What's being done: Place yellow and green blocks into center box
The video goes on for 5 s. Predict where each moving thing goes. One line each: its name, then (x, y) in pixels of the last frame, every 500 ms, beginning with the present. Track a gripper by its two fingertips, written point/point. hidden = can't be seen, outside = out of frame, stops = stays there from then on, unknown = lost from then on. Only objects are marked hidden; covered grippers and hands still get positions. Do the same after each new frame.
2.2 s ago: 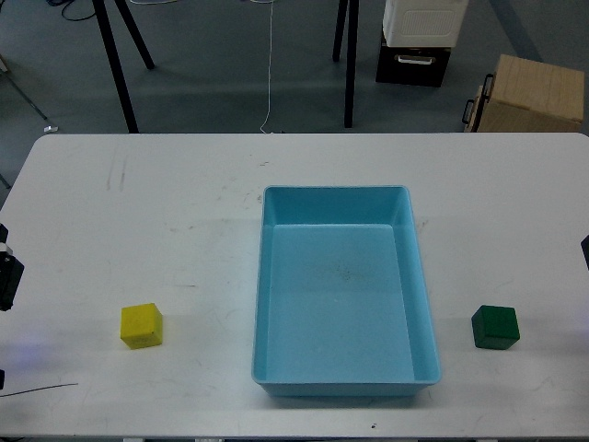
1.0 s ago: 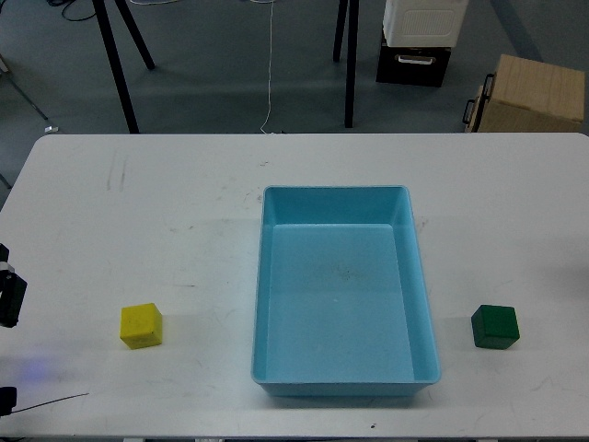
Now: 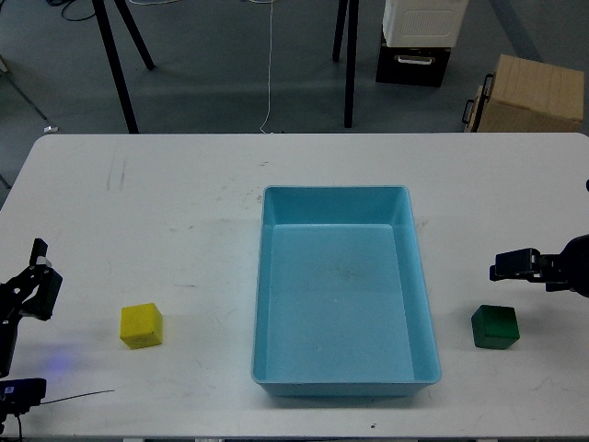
green block: (495, 327) (495, 327) (494, 327) (485, 309) (441, 282) (357, 288) (333, 317) stops
right gripper: (498, 262)/(491, 274) (471, 298)/(467, 308) (459, 315)/(457, 323) (457, 301)/(455, 302) (419, 276)/(420, 269) (334, 256)/(337, 256) (338, 183)/(353, 183) (432, 62)/(488, 35) (520, 103)/(587, 79) (524, 175)/(587, 147) (517, 184)/(585, 149)

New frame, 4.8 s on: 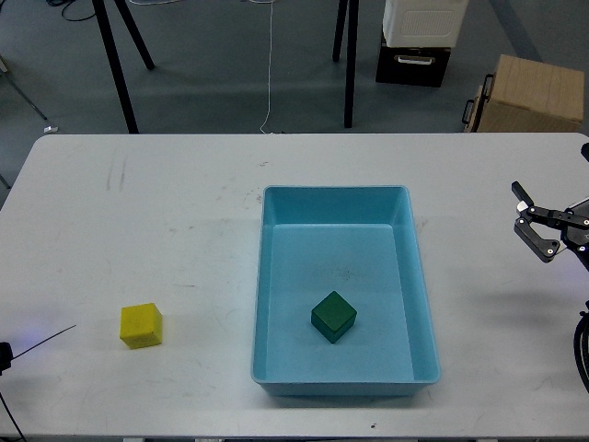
left gripper: outside outside outside (168, 66)/(103, 81) (244, 207)/(205, 233) (177, 293)/(157, 284) (151, 322)/(137, 306) (148, 334)/(134, 316) (151, 331)/(137, 315) (161, 329)/(146, 311) (164, 327)/(149, 310)
right gripper: (514, 184)/(583, 147) (523, 183)/(587, 152) (559, 170)/(587, 144) (530, 177)/(587, 153) (521, 183)/(587, 156) (524, 186)/(587, 160) (524, 186)/(587, 160) (524, 189)/(587, 162) (524, 191)/(587, 164) (526, 193)/(587, 167) (528, 195)/(587, 169)

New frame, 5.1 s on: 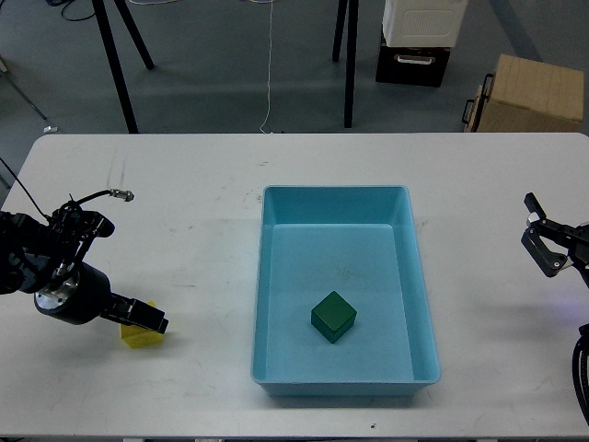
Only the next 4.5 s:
yellow block: (142, 325) (142, 325) (137, 330) (134, 311) (253, 238) (306, 323) (304, 359) stops
left gripper: (165, 326)/(149, 309) (167, 323)/(152, 308) (160, 327)/(153, 316) (158, 310)/(152, 298) (279, 235)/(266, 225) (338, 289)/(321, 279) (341, 199)/(306, 197) (276, 15)/(237, 28) outside (51, 130)/(0, 129)
right gripper: (528, 195)/(587, 169) (528, 194)/(587, 169) (528, 194)/(587, 169) (529, 194)/(587, 169) (535, 194)/(587, 170) (540, 196)/(587, 172) (539, 197)/(587, 173) (537, 196)/(587, 173) (534, 200)/(587, 177) (520, 232)/(587, 207)

